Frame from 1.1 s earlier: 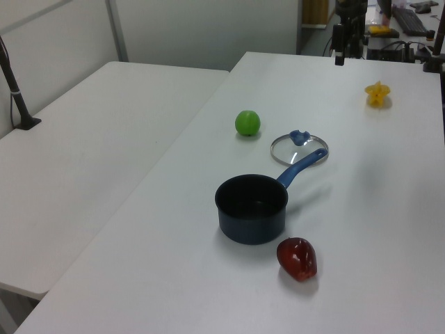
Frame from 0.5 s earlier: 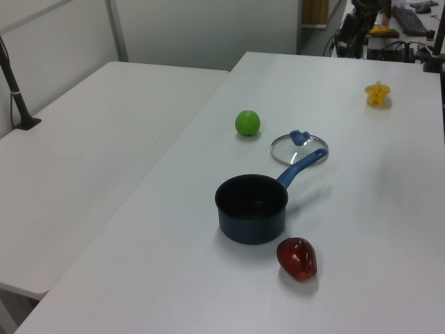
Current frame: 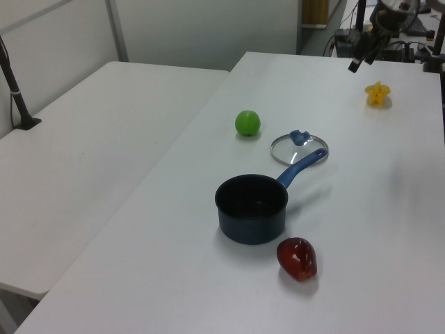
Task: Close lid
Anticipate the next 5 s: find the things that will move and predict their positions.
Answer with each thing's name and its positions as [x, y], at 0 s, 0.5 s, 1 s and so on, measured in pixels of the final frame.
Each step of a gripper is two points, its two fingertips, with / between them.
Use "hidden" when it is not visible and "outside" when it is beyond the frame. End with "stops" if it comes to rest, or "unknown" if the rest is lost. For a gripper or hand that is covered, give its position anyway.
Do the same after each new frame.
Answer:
glass lid with blue knob: [299, 149] [299, 149] [299, 149] [299, 149] [299, 149] [299, 149] [299, 149] [299, 150] [296, 146] [292, 131] [285, 107]
gripper: [368, 62]/[353, 70] [356, 72]/[341, 79] [331, 96]/[317, 105] [319, 114]/[306, 126] [314, 119]/[304, 131] [310, 123]/[300, 136] [303, 126]/[294, 139] [301, 133]/[292, 145] [297, 136]/[292, 145] [293, 120]/[286, 128] [289, 90]/[281, 95]

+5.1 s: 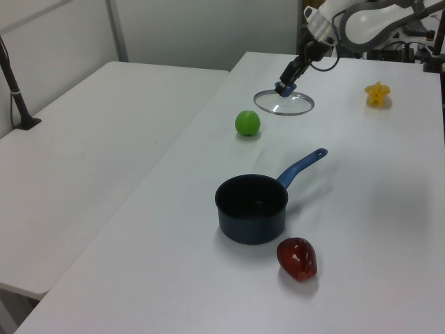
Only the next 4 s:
glass lid with blue knob: [284, 101] [264, 121] [247, 145] [238, 164] [240, 177] [245, 190] [250, 194] [254, 197] [254, 197]
gripper: [287, 87]/[279, 93] [264, 104]/[257, 109] [247, 126]/[240, 134] [237, 143]/[230, 154] [237, 159]/[231, 170] [243, 170]/[237, 182] [247, 175]/[243, 188] [252, 177]/[247, 192] [257, 163]/[247, 181]

